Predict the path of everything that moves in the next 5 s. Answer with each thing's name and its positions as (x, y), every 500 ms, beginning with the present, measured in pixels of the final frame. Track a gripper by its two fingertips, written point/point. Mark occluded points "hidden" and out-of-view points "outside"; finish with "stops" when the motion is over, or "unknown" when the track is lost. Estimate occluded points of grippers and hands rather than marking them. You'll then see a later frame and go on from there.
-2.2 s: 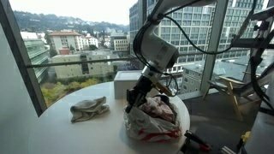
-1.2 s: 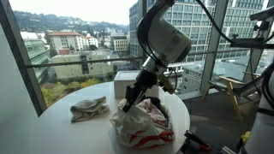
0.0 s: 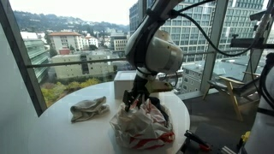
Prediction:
gripper: (137, 108)/(127, 111) (150, 94)/(135, 95) (171, 85)/(155, 86) (190, 97)/(173, 101) (192, 105)/(176, 110) (184, 106)/(169, 110) (176, 108)/(161, 110) (173, 108)/(159, 110) (178, 103)/(164, 106) (178, 105)/(163, 109) (174, 106)/(160, 109)

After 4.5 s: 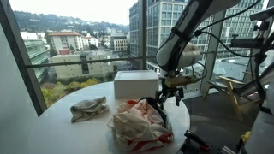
white and red plastic bag of clothes: (140, 125) (140, 125) (140, 125) (140, 125) (140, 125) (140, 125) (140, 125) (141, 125) (143, 123) (142, 116) (141, 109)
gripper: (177, 105)/(163, 109) (174, 106)/(160, 109) (174, 106)/(160, 110) (174, 105)/(160, 109) (172, 107)/(159, 110) (171, 111)/(158, 114) (168, 115)/(161, 116) (166, 114)/(165, 114) (170, 105)/(170, 105) (164, 88)/(164, 88) (157, 67)/(157, 67)

